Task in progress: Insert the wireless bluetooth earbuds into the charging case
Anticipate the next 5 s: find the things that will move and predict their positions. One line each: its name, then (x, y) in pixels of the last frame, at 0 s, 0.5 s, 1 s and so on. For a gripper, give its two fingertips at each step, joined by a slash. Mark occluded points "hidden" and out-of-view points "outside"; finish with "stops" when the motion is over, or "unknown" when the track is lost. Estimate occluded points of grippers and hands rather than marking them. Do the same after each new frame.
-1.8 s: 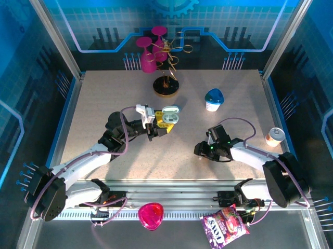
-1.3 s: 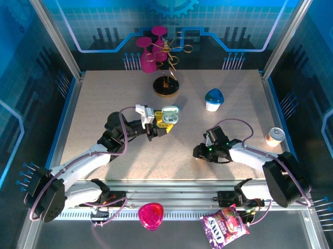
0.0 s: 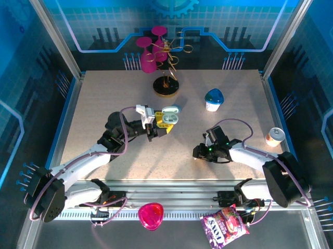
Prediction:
small wireless earbud: (196, 158) (195, 158) (194, 158) (194, 158) (194, 158) hidden hidden hidden (176, 121) stops
robot's right gripper: (194, 155)/(198, 156) (193, 154)/(198, 156) (192, 154)/(197, 155) (192, 155)/(196, 156) (194, 155)/(197, 156) (196, 135)/(199, 135) (186, 120)/(189, 119) (179, 116)/(182, 115) (179, 118)/(182, 117) (178, 121)/(182, 120) (178, 122)/(188, 116)

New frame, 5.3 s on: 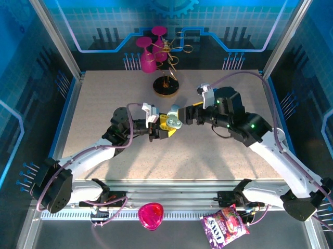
mint green charging case: (174, 120) (173, 122) (173, 118) (177, 119) (182, 121) (187, 122) (188, 127) (189, 131) stops
robot's left gripper: (175, 122)/(176, 128) (174, 123)/(175, 130) (174, 117)/(175, 123) (173, 112)/(175, 119) (170, 110)/(175, 127) (163, 123)/(171, 139) (162, 128)/(169, 144) (149, 121)/(161, 133) (113, 116)/(131, 119) (109, 119)/(126, 120) (109, 115)/(126, 115)
robot's right gripper: (179, 111)/(193, 107) (175, 112)/(188, 109) (178, 115)/(186, 117) (173, 114)/(174, 116) (177, 115)/(178, 117) (187, 121)/(189, 123) (188, 130)/(190, 132) (189, 125)/(201, 130) (212, 116)/(231, 116) (215, 118)/(232, 116) (215, 117)/(232, 114)

